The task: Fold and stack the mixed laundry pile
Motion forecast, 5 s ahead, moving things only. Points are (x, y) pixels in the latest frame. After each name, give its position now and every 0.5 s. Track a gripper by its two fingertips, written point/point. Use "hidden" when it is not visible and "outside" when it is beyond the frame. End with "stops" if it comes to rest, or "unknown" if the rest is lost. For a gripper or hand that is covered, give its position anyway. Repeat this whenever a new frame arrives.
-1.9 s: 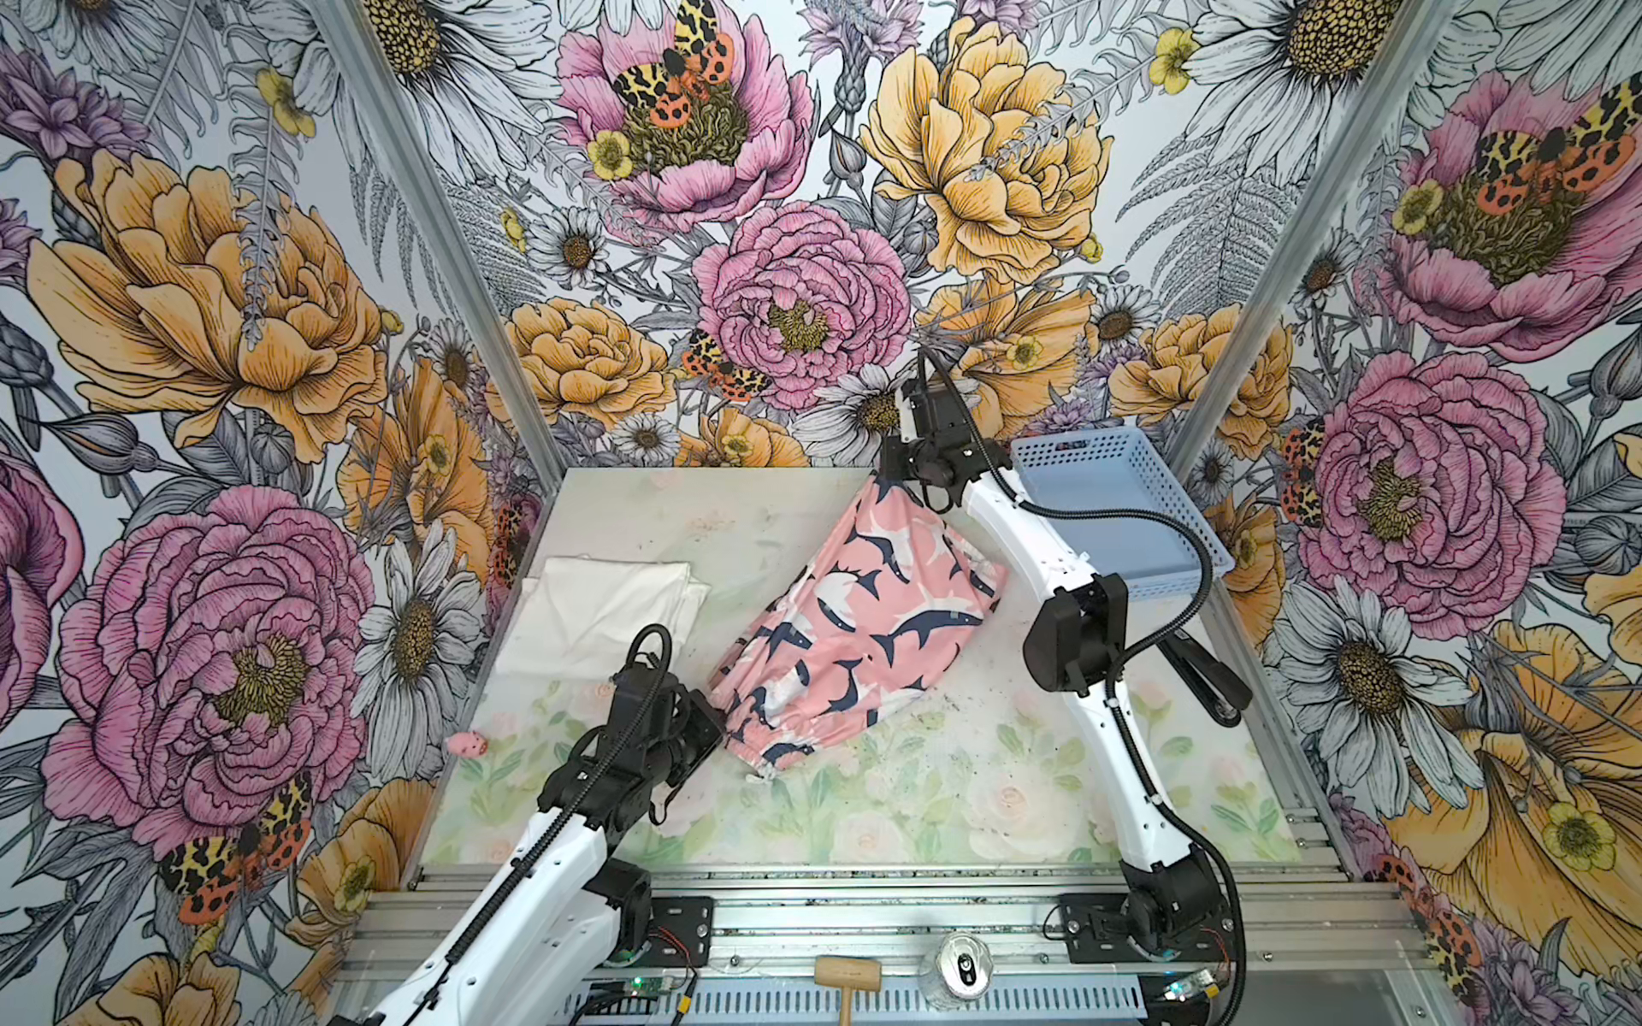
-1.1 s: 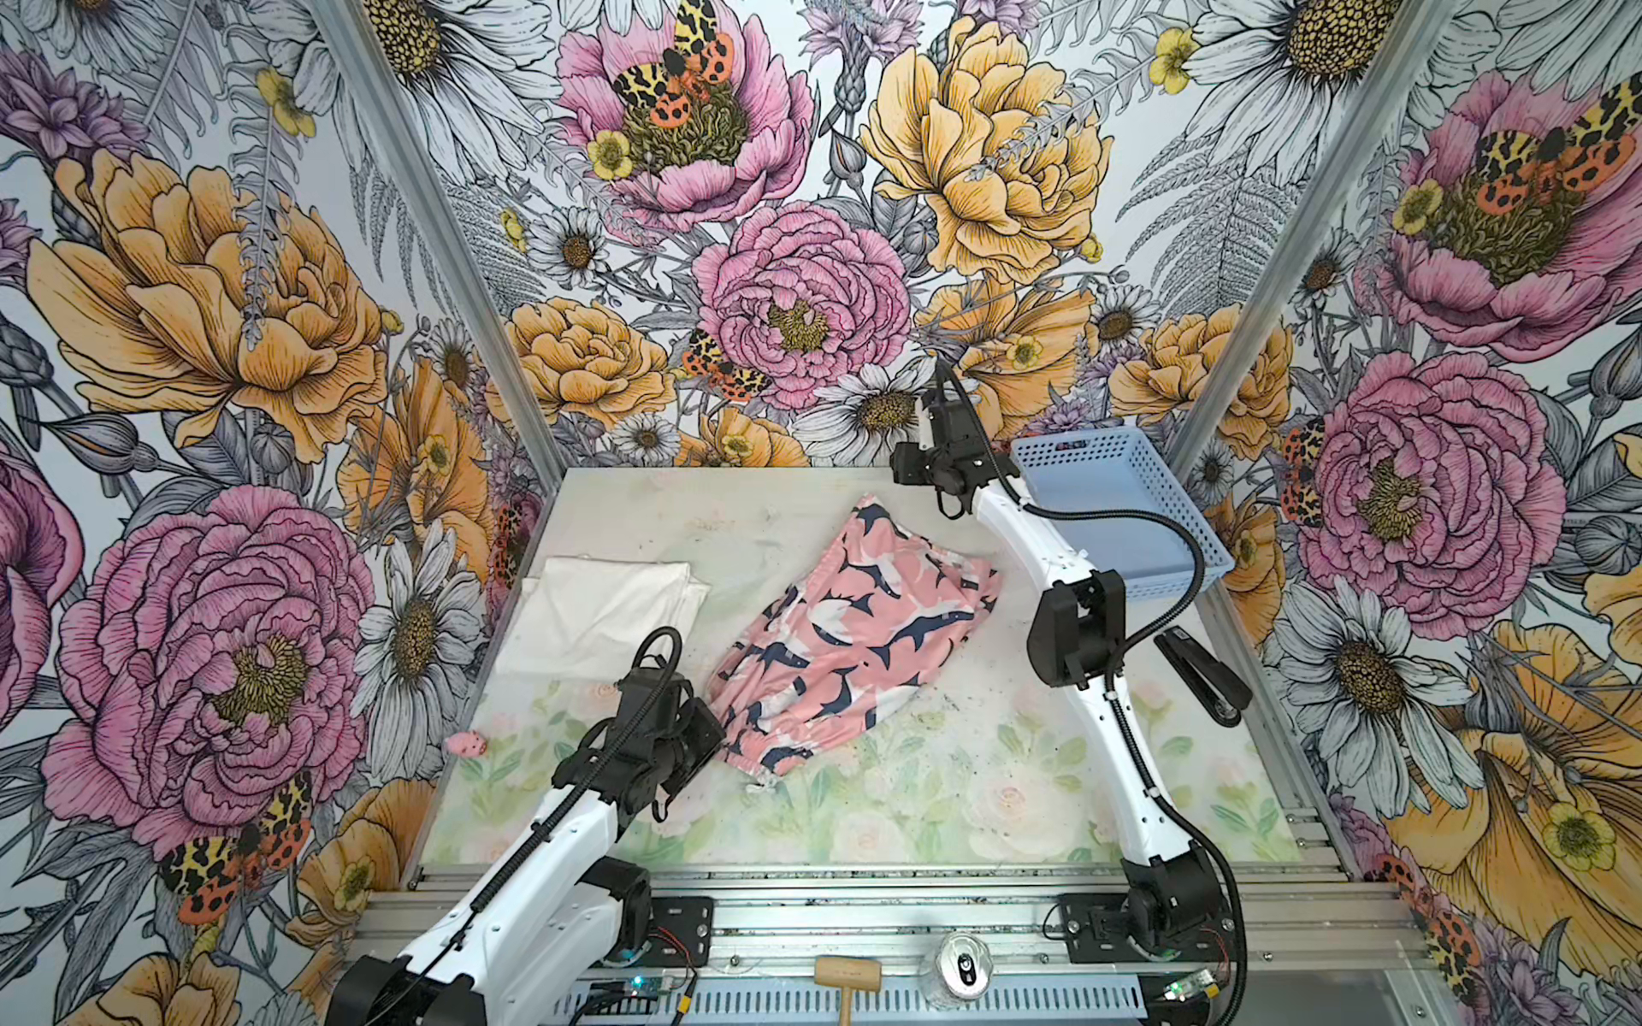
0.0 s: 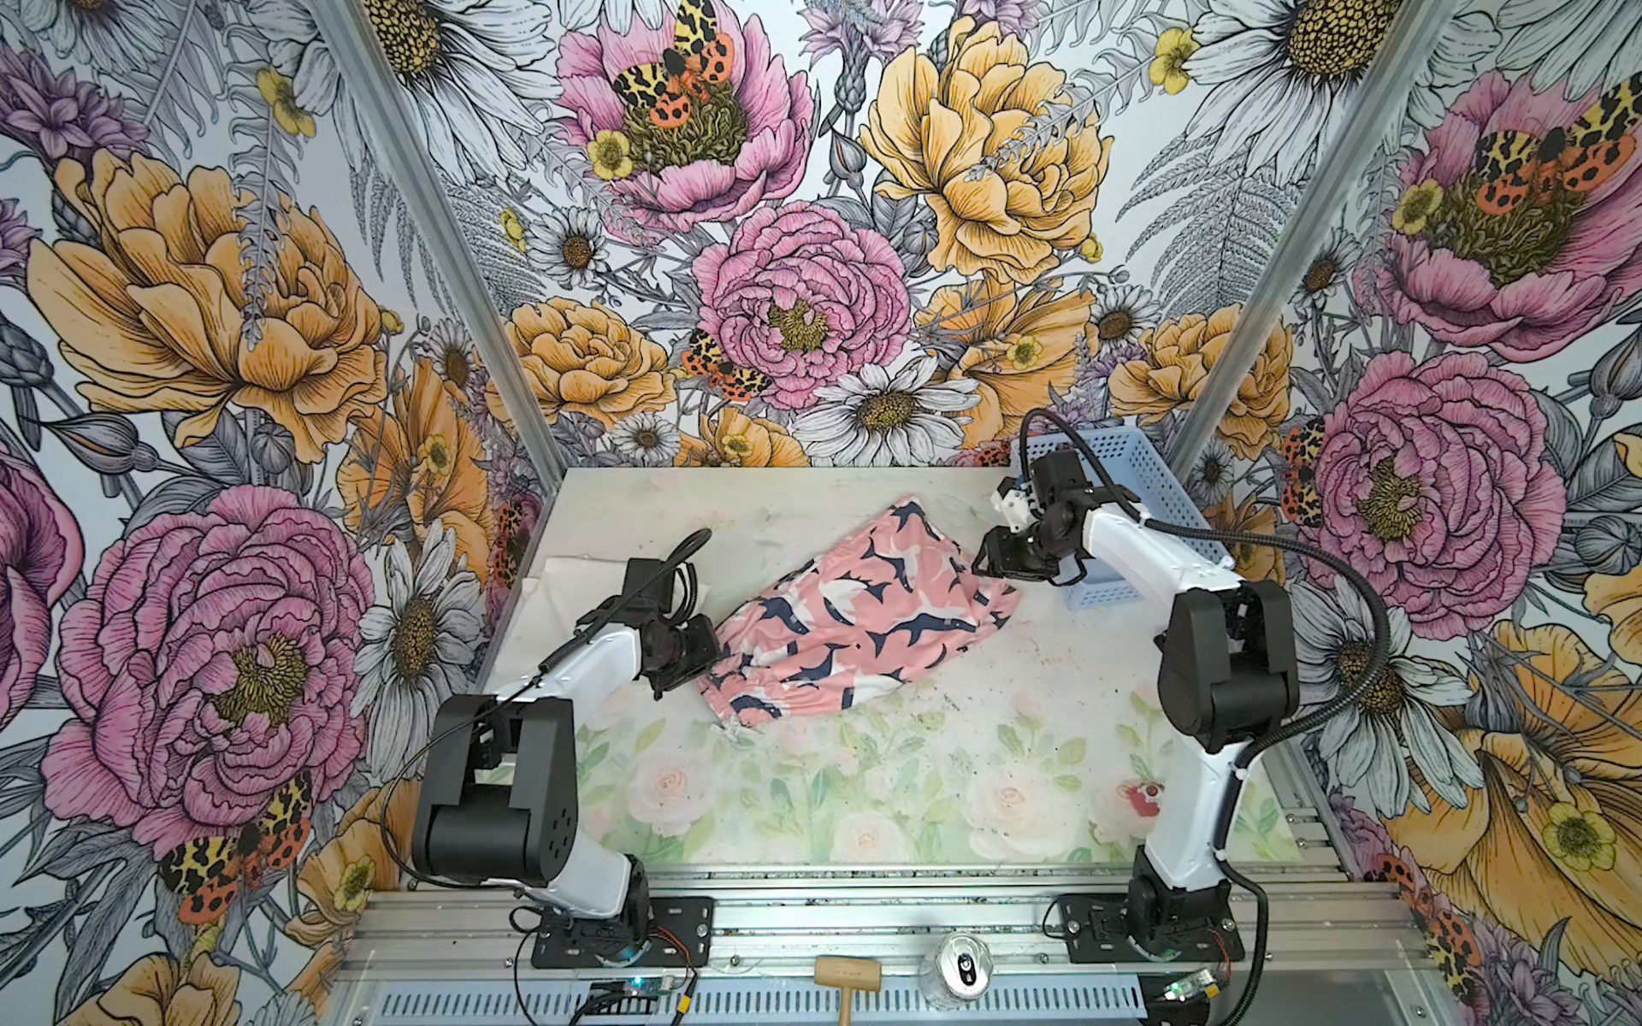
pink garment with navy and white pattern: (859, 618) (859, 618) (861, 620) (863, 621) (865, 621) (866, 621) (877, 625) (898, 636) stops
robot's left gripper: (713, 660)/(714, 659) (712, 663)/(713, 663) (709, 662)/(710, 662) (708, 663)/(709, 662) (708, 666)/(713, 663) (706, 659)/(714, 654) (693, 624)/(729, 608) (684, 652)/(739, 629) (709, 659)/(756, 640) (713, 642)/(755, 626) (720, 635)/(755, 620)
robot's right gripper: (975, 570)/(998, 572) (979, 569)/(995, 571) (1006, 589)/(1007, 589) (1035, 592)/(1036, 593) (1038, 587)/(1054, 588) (966, 586)/(983, 585) (991, 639)/(1010, 639) (1020, 673)/(1042, 676) (1004, 617)/(1032, 619) stops

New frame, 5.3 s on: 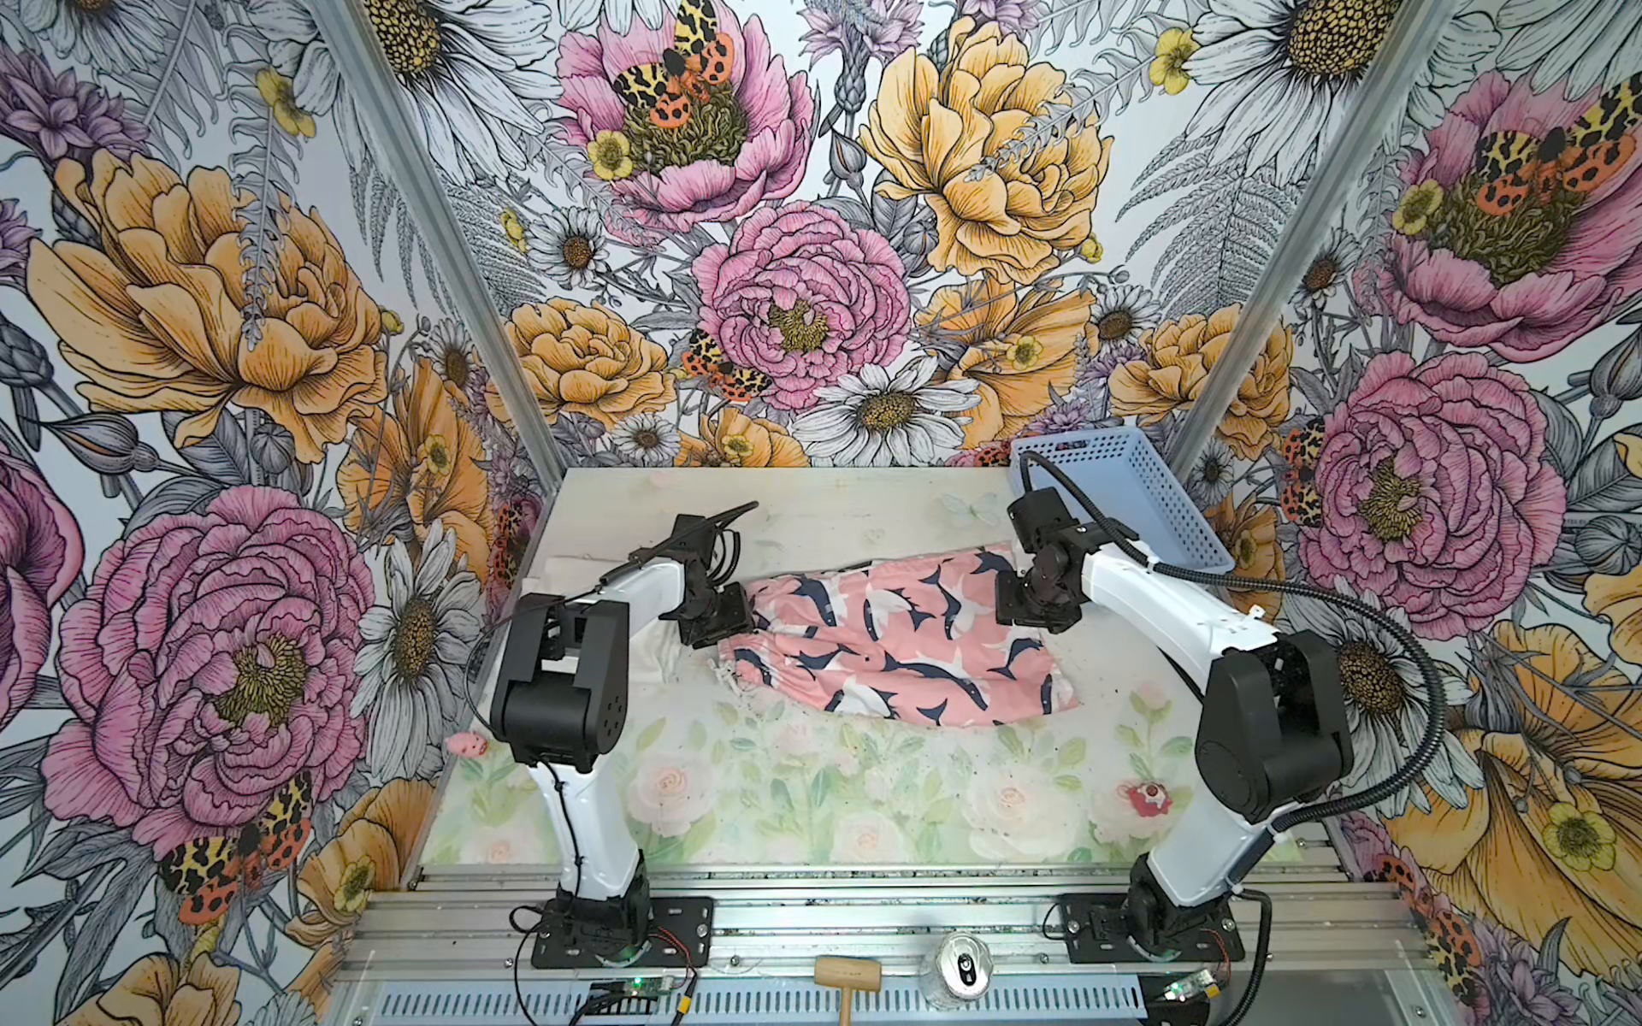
pink garment with navy and white pattern: (903, 639) (903, 639) (903, 639) (885, 649) (857, 652) stops
robot's left gripper: (728, 638)/(755, 628) (735, 635)/(751, 631) (747, 632)/(748, 632) (728, 621)/(730, 621) (703, 591)/(705, 591) (718, 577)/(720, 577) (738, 571)/(740, 570) (806, 572)/(808, 572) (867, 593)/(869, 593) (862, 574)/(903, 566) (801, 593)/(847, 582)
robot's right gripper: (999, 616)/(1031, 618) (996, 614)/(1029, 617) (989, 621)/(1023, 625) (877, 639)/(903, 640) (799, 637)/(819, 639) (761, 633)/(780, 637) (887, 610)/(905, 613) (891, 636)/(908, 638) (890, 636)/(906, 638) (940, 631)/(963, 635) (906, 626)/(931, 626)

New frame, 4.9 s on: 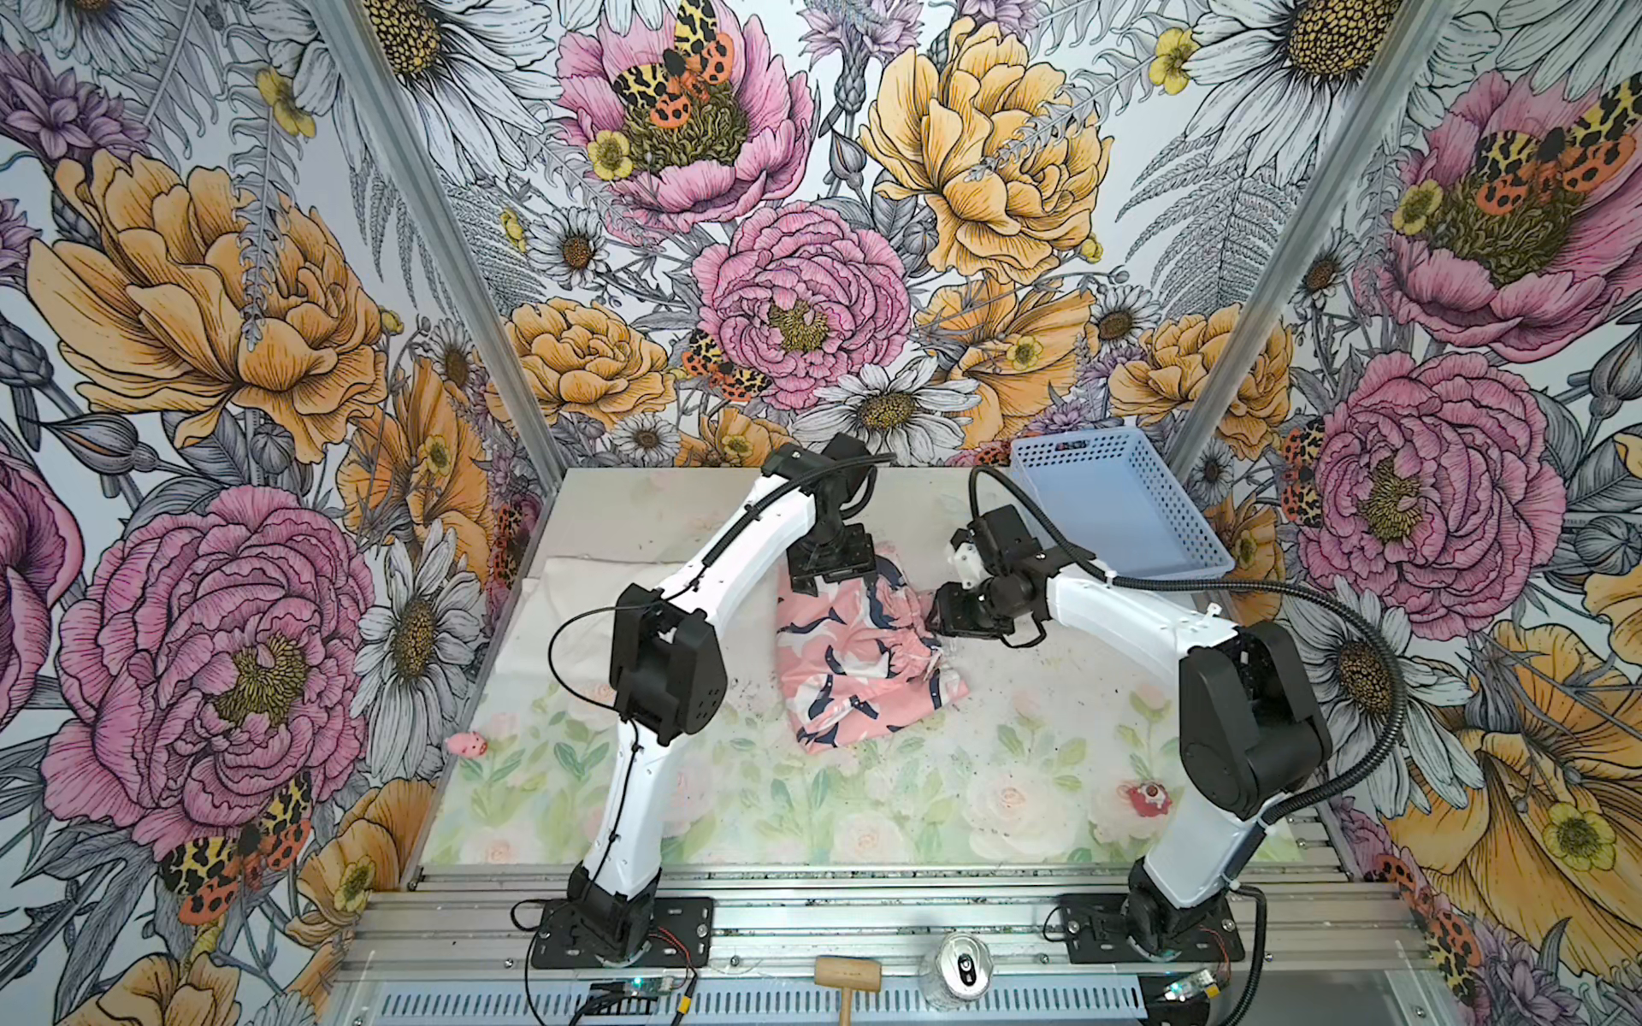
pink garment with navy and white pattern: (859, 654) (862, 654) (870, 654) (870, 654) (870, 654) (870, 652) (879, 657) (889, 662) (893, 670) (882, 665) (875, 659)
robot's left gripper: (819, 591)/(865, 581) (788, 601)/(833, 589) (775, 605)/(820, 593) (771, 604)/(816, 592) (766, 601)/(812, 589) (773, 589)/(818, 579) (774, 607)/(818, 597) (768, 633)/(813, 624) (756, 709)/(807, 699) (748, 737)/(804, 719) (749, 637)/(805, 622)
robot's right gripper: (927, 626)/(952, 627) (923, 649)/(944, 649) (918, 592)/(943, 593) (909, 600)/(929, 601) (921, 597)/(922, 597) (941, 594)/(942, 594) (946, 595)/(947, 595) (952, 582)/(976, 585) (931, 688)/(964, 693) (916, 646)/(948, 645) (934, 617)/(985, 621)

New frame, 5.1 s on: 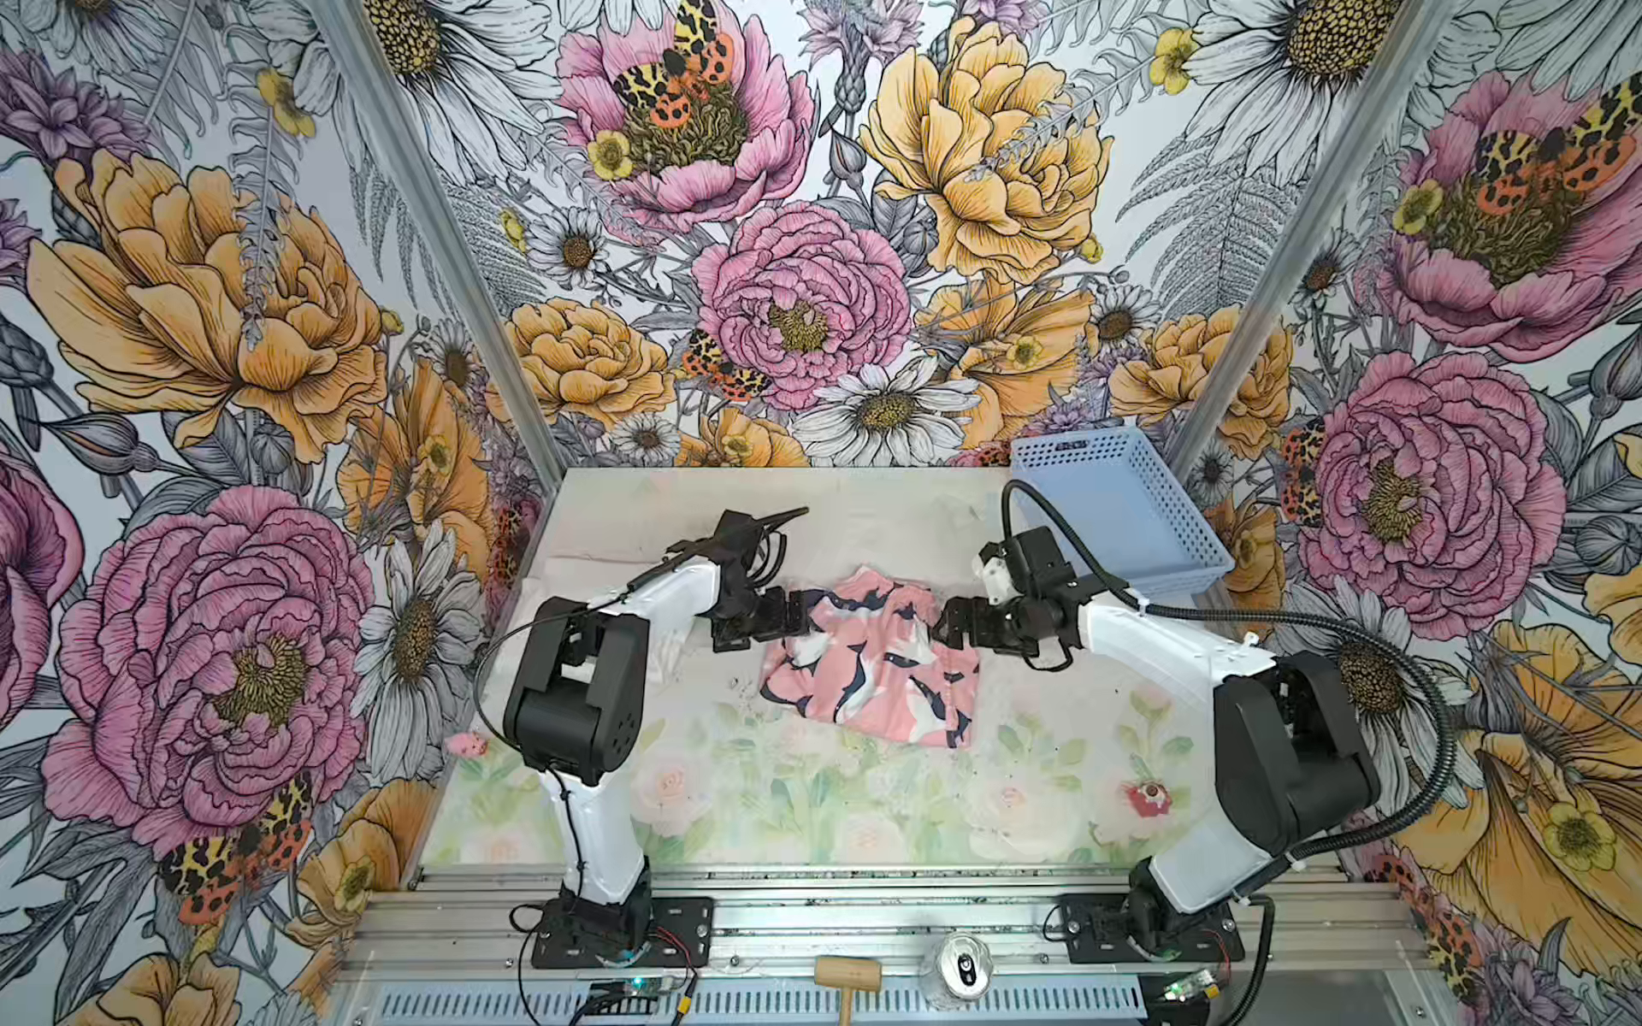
pink garment with navy and white pattern: (875, 659) (875, 659) (872, 659) (870, 659) (806, 626) (667, 608) (603, 608) stops
robot's left gripper: (753, 643)/(808, 631) (764, 640)/(817, 634) (778, 644)/(810, 640) (797, 651)/(798, 651) (737, 598)/(737, 598) (592, 590)/(593, 590) (520, 590)/(521, 590) (503, 601)/(529, 590) (472, 579)/(538, 550) (567, 606)/(631, 587) (610, 605)/(673, 598)
robot's right gripper: (936, 634)/(987, 641) (928, 656)/(975, 670) (928, 652)/(953, 660) (933, 657)/(934, 657) (878, 626)/(878, 626) (748, 595)/(748, 596) (672, 589)/(673, 589) (660, 594)/(673, 598) (715, 586)/(750, 593) (872, 565)/(925, 558) (1034, 597)/(1098, 594)

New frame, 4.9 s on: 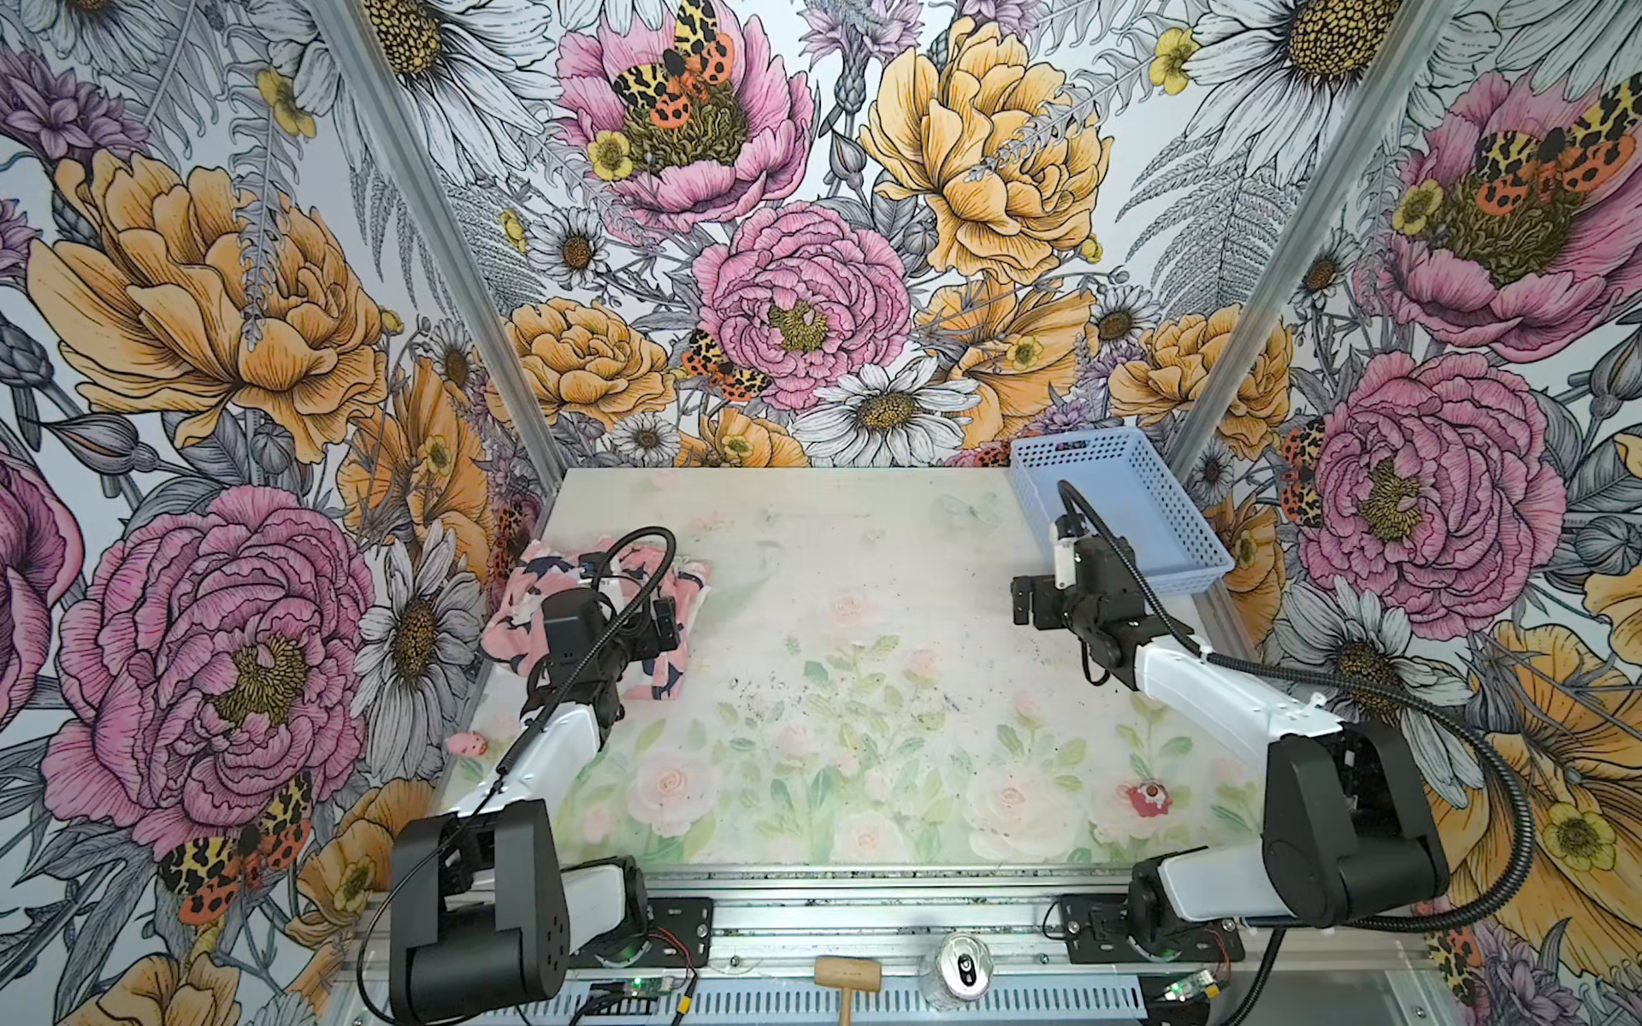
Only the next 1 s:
robot's right gripper: (1012, 586)/(1075, 582) (1066, 597)/(1131, 600) (1069, 595)/(1134, 600)

